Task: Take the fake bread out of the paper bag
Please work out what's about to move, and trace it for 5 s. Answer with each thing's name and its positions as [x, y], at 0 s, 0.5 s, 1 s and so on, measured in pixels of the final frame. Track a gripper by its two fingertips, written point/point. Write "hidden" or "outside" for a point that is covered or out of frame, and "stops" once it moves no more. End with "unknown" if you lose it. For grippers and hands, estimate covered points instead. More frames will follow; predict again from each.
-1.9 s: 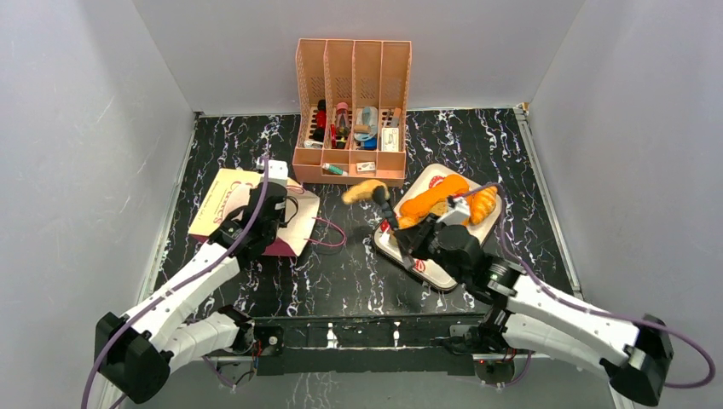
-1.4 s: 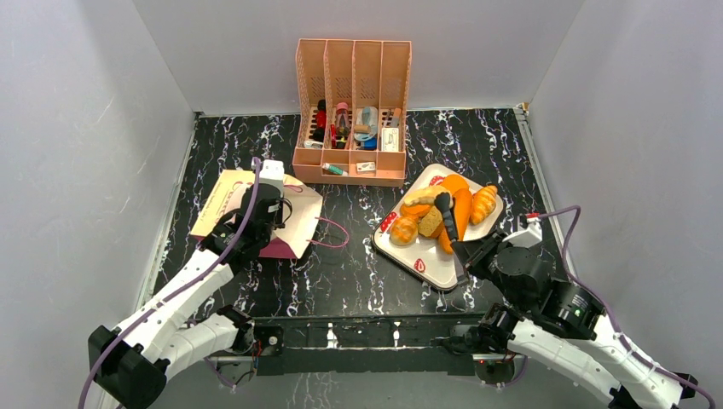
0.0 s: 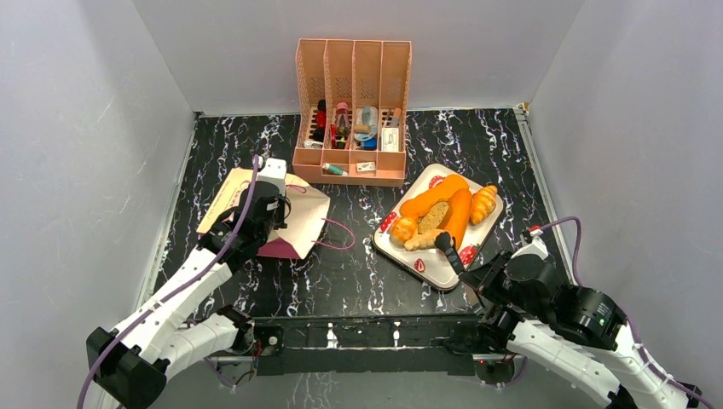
paper bag with pink handles: [263, 214] [266, 214] [268, 213] [275, 216] [294, 231] [313, 245] [319, 224] [323, 195] [322, 196] [315, 202] [308, 203]
curved croissant: [425, 240] [424, 252] [422, 258] [418, 251] [419, 250] [420, 250] [420, 250] hidden hidden hidden hidden
black tongs: [461, 269] [458, 271] [454, 269] [447, 260] [430, 249] [414, 237] [398, 232] [380, 228] [363, 226] [349, 227] [343, 227]
robot's left gripper: [277, 206]/[277, 206] [279, 206]/[279, 206] [281, 205]/[281, 205] [284, 206]/[284, 206] [302, 228]/[302, 228] [298, 230]/[298, 230] [308, 200]/[308, 200] [297, 178]/[297, 178] [298, 193]/[298, 193] [294, 198]/[294, 198] [287, 196]/[287, 196]
robot's right gripper: [461, 279]/[462, 279] [458, 278]/[462, 280] [455, 276]/[460, 280] [449, 267]/[453, 270] [426, 246]/[429, 247] [413, 239]/[416, 239] [393, 235]/[396, 235] [373, 229]/[376, 229] [353, 232]/[356, 232] [341, 234]/[347, 234] [338, 239]/[350, 238]

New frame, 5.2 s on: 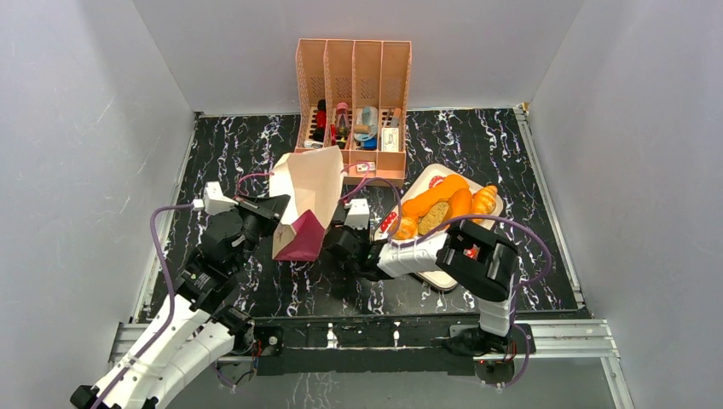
curved croissant: hidden [420, 250] hidden hidden [420, 250] [420, 250] [423, 248] [437, 240] [452, 220] [453, 199] [453, 197]
strawberry-print tray: [438, 226] [438, 226] [438, 226] [438, 226] [438, 226] [438, 226] [439, 224] [441, 213] [448, 197] [448, 179] [448, 178]
round bread roll: [404, 229] [404, 229] [404, 229] [404, 229] [404, 229] [404, 229] [406, 229] [413, 227] [426, 214] [427, 196] [427, 195]
scored orange baguette: [434, 197] [434, 197] [434, 197] [434, 197] [434, 197] [434, 197] [433, 195] [429, 189] [430, 176] [430, 159] [430, 157]
smooth orange loaf: [456, 220] [456, 220] [456, 220] [456, 220] [456, 220] [456, 220] [457, 218] [460, 205] [465, 186] [464, 167] [464, 166]
brown bread slice: [434, 218] [434, 218] [434, 218] [434, 218] [434, 218] [434, 218] [435, 216] [438, 207] [445, 192] [445, 174] [445, 172]
straight striped croissant: [482, 204] [482, 204] [482, 204] [482, 204] [482, 204] [482, 204] [483, 201] [485, 186] [480, 163] [479, 148] [480, 146]
robot's left gripper: [287, 196]/[287, 196] [288, 196]/[288, 196] [287, 211]/[288, 208] [280, 217]/[285, 208] [273, 215]/[281, 204] [264, 213]/[274, 203] [255, 214]/[266, 204] [247, 218]/[259, 208] [243, 221]/[257, 210] [239, 225]/[252, 214] [230, 225]/[245, 211]
robot's right gripper: [338, 239]/[350, 238] [338, 230]/[353, 230] [375, 227]/[389, 229] [418, 246]/[429, 252] [438, 265]/[446, 272] [426, 289]/[426, 289] [430, 297]/[430, 297] [441, 288]/[441, 288] [453, 266]/[453, 266] [451, 240]/[451, 240] [447, 228]/[447, 228]

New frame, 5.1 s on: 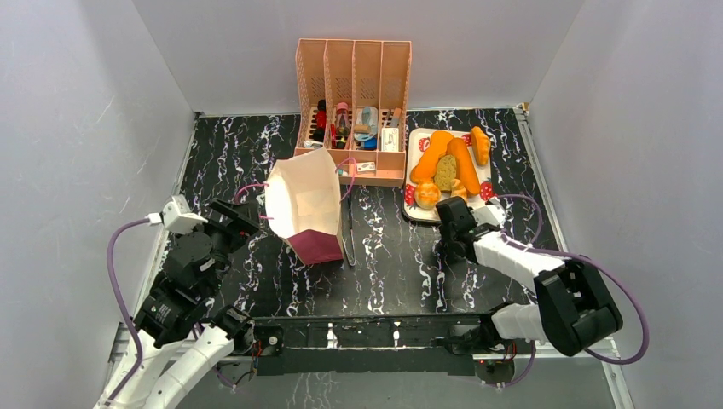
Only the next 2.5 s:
robot's left gripper: [233, 219]/[254, 202] [241, 190]/[266, 184] [202, 175]/[231, 163] [192, 111]/[226, 98] [185, 119]/[214, 105] [196, 185]/[220, 172]
robot's right gripper: [447, 228]/[449, 230] [449, 222]/[450, 224] [448, 206]/[450, 209] [444, 140]/[448, 142] [443, 150]/[447, 152] [440, 158]/[463, 167]

